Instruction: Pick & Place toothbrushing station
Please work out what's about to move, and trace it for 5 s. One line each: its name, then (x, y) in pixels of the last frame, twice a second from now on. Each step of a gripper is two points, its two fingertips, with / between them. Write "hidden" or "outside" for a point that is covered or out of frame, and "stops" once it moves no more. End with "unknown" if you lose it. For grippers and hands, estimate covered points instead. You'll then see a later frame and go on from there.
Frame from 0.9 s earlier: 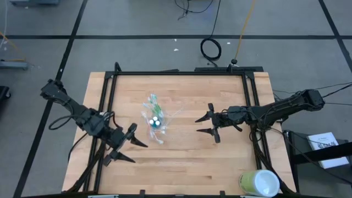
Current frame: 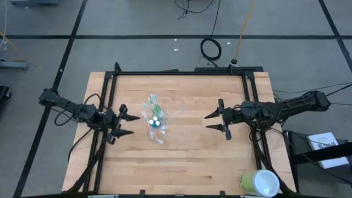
robot's left gripper: (138, 124)/(134, 133) (135, 116)/(133, 125) (137, 111)/(136, 120) (138, 109)/(138, 117) stops
robot's right gripper: (206, 126)/(205, 119) (212, 124)/(210, 117) (216, 122)/(215, 115) (220, 122)/(219, 115) (220, 117)/(221, 111) stops

